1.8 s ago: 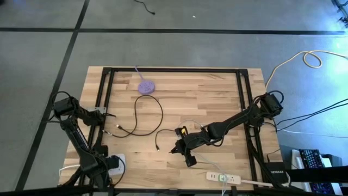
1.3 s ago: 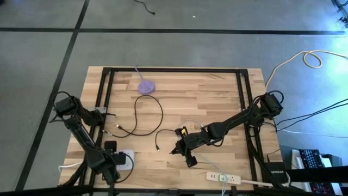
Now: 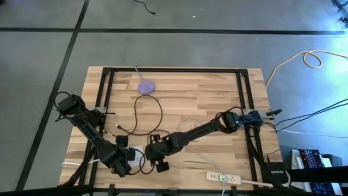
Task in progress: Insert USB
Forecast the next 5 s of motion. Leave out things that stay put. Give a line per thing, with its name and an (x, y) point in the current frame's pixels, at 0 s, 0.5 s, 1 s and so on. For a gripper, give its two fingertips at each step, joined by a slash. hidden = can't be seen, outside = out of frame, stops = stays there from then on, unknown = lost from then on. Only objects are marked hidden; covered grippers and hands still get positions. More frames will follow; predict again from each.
robot's right gripper: (153, 156)/(153, 156) (152, 154)/(152, 154) (150, 157)/(150, 157) (148, 159)/(148, 159) stops

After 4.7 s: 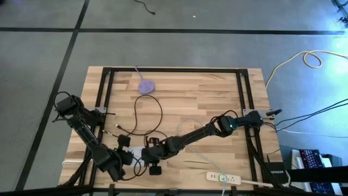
white square power strip: (134, 157) (133, 162) (132, 166) (130, 168) (130, 168) (130, 168) (128, 169) (111, 174) stops
short black USB cable: (155, 144) (154, 148) (153, 152) (152, 154) (151, 155) (151, 155) (150, 155) (144, 161) stops
robot's left gripper: (131, 145)/(128, 156) (129, 145)/(125, 156) (117, 147)/(115, 160) (128, 148)/(126, 161) (142, 153)/(140, 167) (141, 161)/(138, 173) (136, 165)/(133, 177) (119, 164)/(116, 176) (129, 140)/(130, 152) (125, 123)/(128, 134) (122, 121)/(123, 133)
robot's right gripper: (147, 159)/(147, 159) (149, 160)/(149, 160) (147, 168)/(147, 167) (147, 172)/(146, 163) (154, 163)/(153, 148) (156, 166)/(155, 150) (156, 167)/(155, 151) (157, 167)/(155, 151) (157, 146)/(158, 131) (162, 133)/(167, 120) (162, 121)/(166, 108)

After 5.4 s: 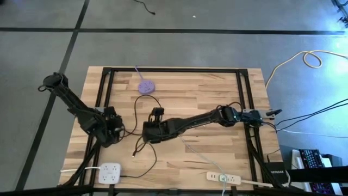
robot's left gripper: (122, 118)/(124, 129) (120, 117)/(122, 127) (119, 122)/(120, 132) (116, 122)/(117, 132) (119, 125)/(119, 130) (120, 128)/(120, 131) (129, 139)/(128, 140) (130, 137)/(130, 139) (138, 135)/(137, 142) (139, 135)/(138, 142) (139, 134)/(139, 141)
robot's right gripper: (150, 127)/(152, 113) (154, 127)/(155, 114) (152, 129)/(153, 116) (151, 136)/(152, 122) (151, 141)/(152, 127) (152, 143)/(153, 129) (153, 143)/(153, 129) (153, 144)/(153, 130) (155, 147)/(154, 133) (152, 148)/(151, 134) (149, 153)/(147, 138)

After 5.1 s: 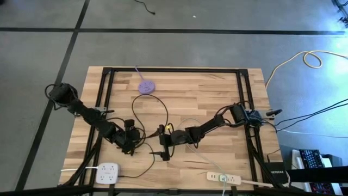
robot's left gripper: (140, 134)/(140, 140) (139, 133)/(139, 140) (137, 135)/(137, 141) (139, 139)/(139, 141) (136, 135)/(136, 137) (135, 134)/(135, 134) (132, 136)/(132, 136) (127, 141)/(127, 145) (123, 142)/(123, 151) (123, 142)/(122, 150) (123, 149)/(123, 149)
robot's right gripper: (149, 152)/(148, 138) (147, 152)/(146, 137) (147, 151)/(146, 136) (145, 150)/(145, 135) (146, 150)/(145, 134) (148, 137)/(149, 122) (140, 139)/(138, 128) (138, 146)/(136, 136) (138, 146)/(136, 136) (138, 146)/(136, 136) (138, 153)/(136, 145)

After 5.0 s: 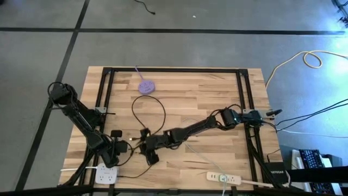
long dark braided cable: (147, 121) (150, 124) (149, 129) (136, 130) (121, 132) (109, 151) (104, 159) (107, 157) (120, 151) (134, 141) (140, 134)
robot's left gripper: (123, 149)/(123, 149) (130, 144)/(130, 145) (128, 150)/(128, 150) (97, 153)/(97, 153) (66, 165)/(66, 166) (67, 171)/(66, 172) (59, 176)/(59, 177) (73, 176)/(73, 177) (137, 155)/(137, 156) (157, 127)/(157, 128) (163, 115)/(163, 116)
robot's right gripper: (138, 153)/(136, 145) (138, 154)/(137, 148) (148, 149)/(148, 143) (148, 150)/(149, 143) (149, 153)/(149, 146) (151, 153)/(151, 146) (152, 153)/(151, 146) (154, 151)/(153, 145) (164, 142)/(164, 136) (164, 142)/(165, 137) (163, 135)/(165, 130)

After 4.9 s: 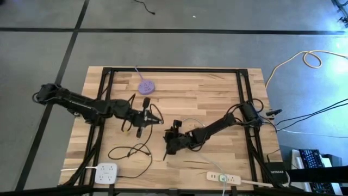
long dark braided cable: (139, 136) (144, 125) (149, 114) (150, 118) stops
robot's left gripper: (161, 121)/(161, 122) (170, 99)/(170, 99) (170, 94)/(170, 95) (166, 108)/(165, 109) (167, 105)/(167, 105) stops
robot's right gripper: (164, 137)/(165, 131) (163, 124)/(164, 119) (168, 109)/(170, 105) (173, 112)/(175, 108) (166, 107)/(168, 103) (165, 105)/(167, 101) stops

